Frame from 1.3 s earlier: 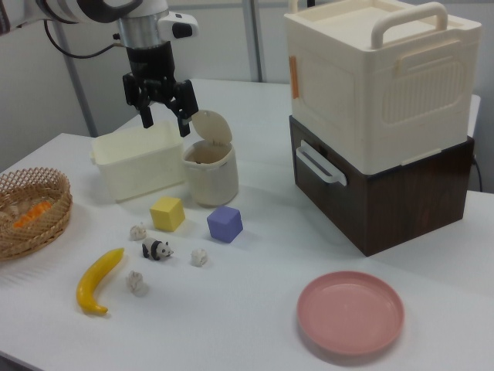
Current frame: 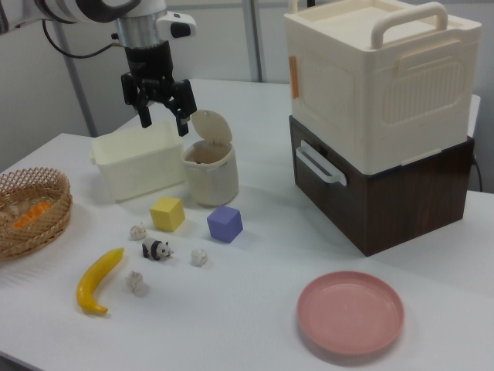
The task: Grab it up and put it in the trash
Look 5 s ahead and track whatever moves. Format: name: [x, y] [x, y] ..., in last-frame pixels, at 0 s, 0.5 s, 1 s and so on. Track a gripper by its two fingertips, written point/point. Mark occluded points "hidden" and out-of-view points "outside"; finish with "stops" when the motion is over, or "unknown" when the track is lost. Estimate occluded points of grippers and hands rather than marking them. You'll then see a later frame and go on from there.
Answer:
gripper: [183, 134]/[150, 127] [183, 134]/[149, 127] [183, 134]/[149, 127] [188, 137]/[149, 133] [199, 139]/[158, 140] [201, 140]/[160, 142] [199, 156]/[162, 152] [206, 200]/[176, 191] [211, 236]/[183, 228] [216, 255]/[189, 248] [205, 265]/[197, 263]

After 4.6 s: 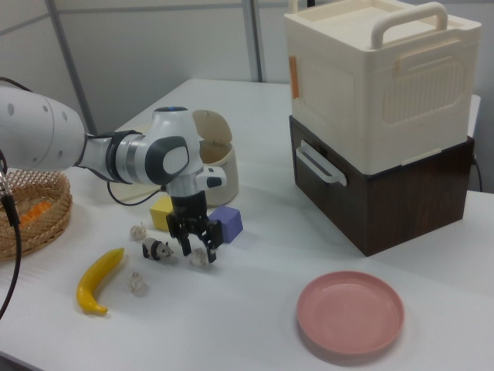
white crumpled paper ball: [199, 257] [199, 255] [207, 212] [209, 177] [207, 145] hidden hidden hidden hidden hidden hidden
gripper: [213, 261]/[189, 254] [206, 264]/[198, 262] [215, 225]/[207, 223] [220, 170]/[211, 169] [216, 148]/[207, 148] [215, 142]/[202, 142] [218, 140]/[197, 139] [213, 139]/[190, 138] [192, 144]/[162, 143] [166, 151]/[135, 148] [162, 157]/[130, 151]

